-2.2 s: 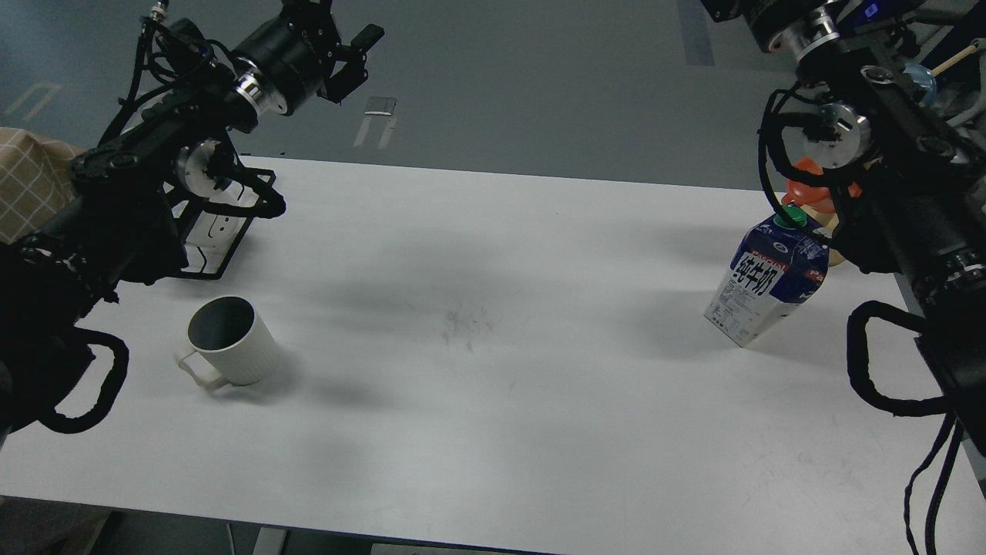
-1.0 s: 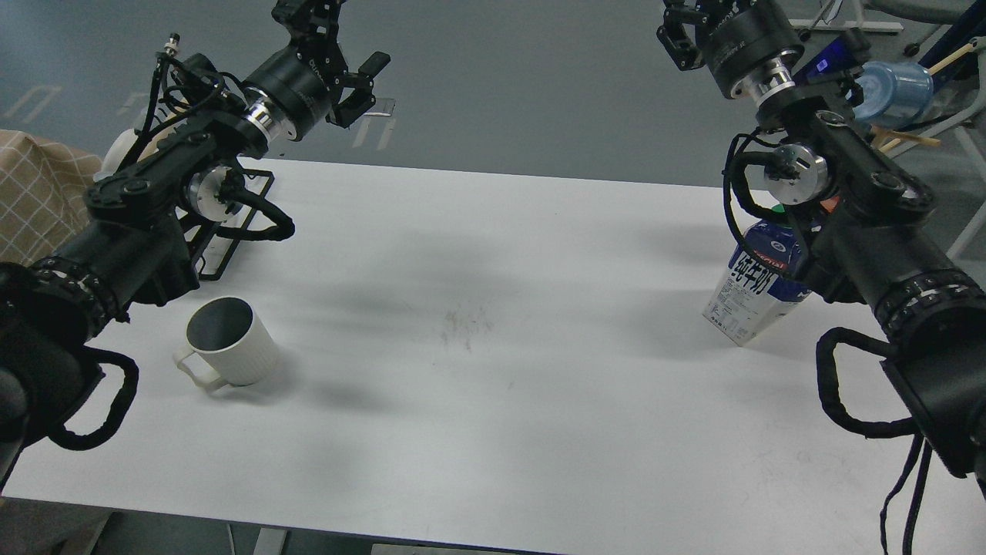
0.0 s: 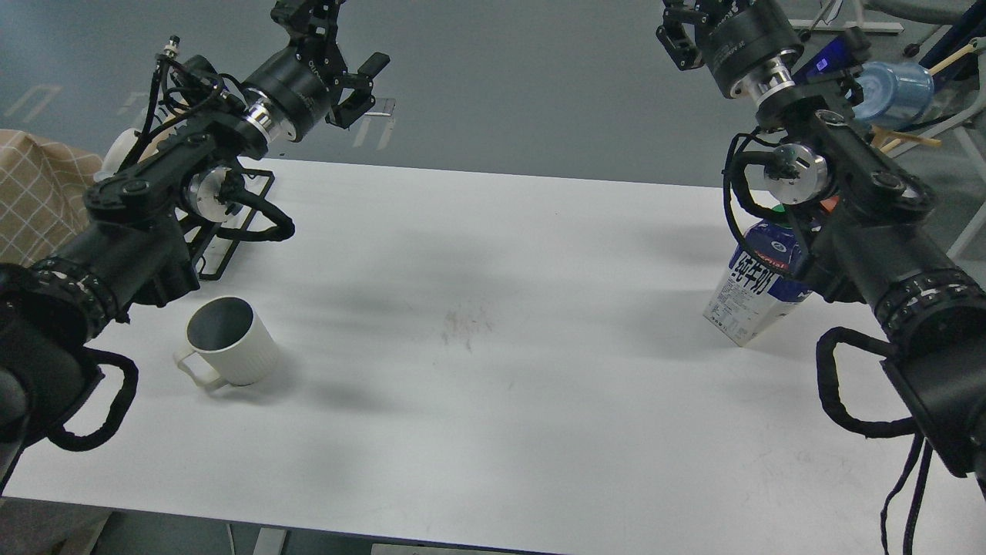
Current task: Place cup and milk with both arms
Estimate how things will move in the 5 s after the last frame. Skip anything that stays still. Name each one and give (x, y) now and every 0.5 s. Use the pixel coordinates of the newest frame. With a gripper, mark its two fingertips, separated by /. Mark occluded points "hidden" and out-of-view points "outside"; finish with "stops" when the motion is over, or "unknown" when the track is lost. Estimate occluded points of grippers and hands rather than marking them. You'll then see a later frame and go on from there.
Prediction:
white mug with dark interior: (231, 342) (231, 342) (231, 342) (231, 342) (231, 342) (231, 342) (280, 318) (349, 286) (435, 287) (435, 301) (435, 312)
robot's left gripper: outside/(379, 55) outside/(388, 53) (359, 54)/(333, 87) (223, 269)/(173, 246) (227, 315)/(178, 302) (216, 330)/(201, 327) (211, 322)/(211, 322) (305, 266)/(305, 266) (420, 265)/(420, 265) (414, 289)/(414, 289) (427, 311)/(400, 274)

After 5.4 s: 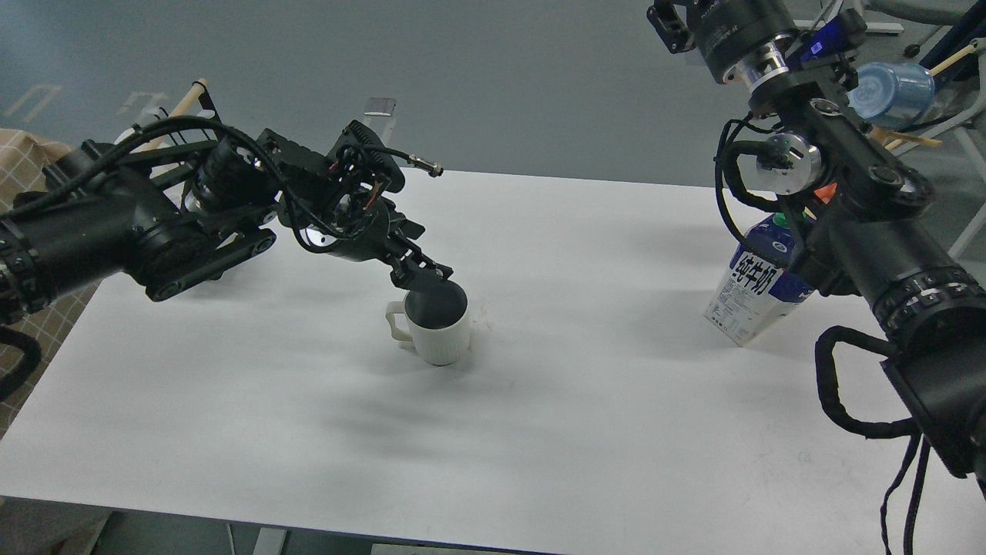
blue and white milk carton: (766, 277) (766, 277) (766, 277) (766, 277) (766, 277) (766, 277) (751, 264) (705, 223) (585, 257) (538, 272) (523, 283)
robot's left gripper: (440, 282)/(413, 241) (498, 60)/(454, 48) outside outside outside outside outside outside outside outside outside
robot's right gripper: outside outside (824, 11)/(857, 25) (901, 243)/(967, 214) (835, 297)/(890, 277) (777, 269)/(807, 257) (782, 270)/(782, 270) (721, 219)/(721, 219) (603, 255)/(603, 255) (552, 273)/(552, 273) (538, 278)/(539, 276)

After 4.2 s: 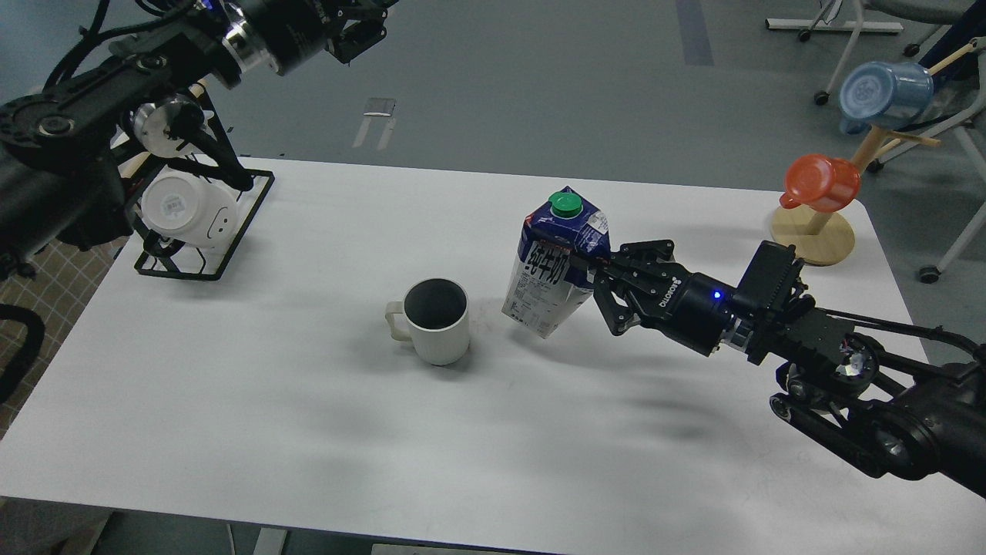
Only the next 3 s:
blue and white milk carton: (555, 264) (522, 281) (524, 285) (517, 284) stops
robot's right gripper: (573, 261)/(573, 261) (540, 276)/(540, 276) (535, 288)/(544, 277) (531, 303)/(553, 275) (570, 304)/(595, 267) (791, 5)/(832, 1) outside

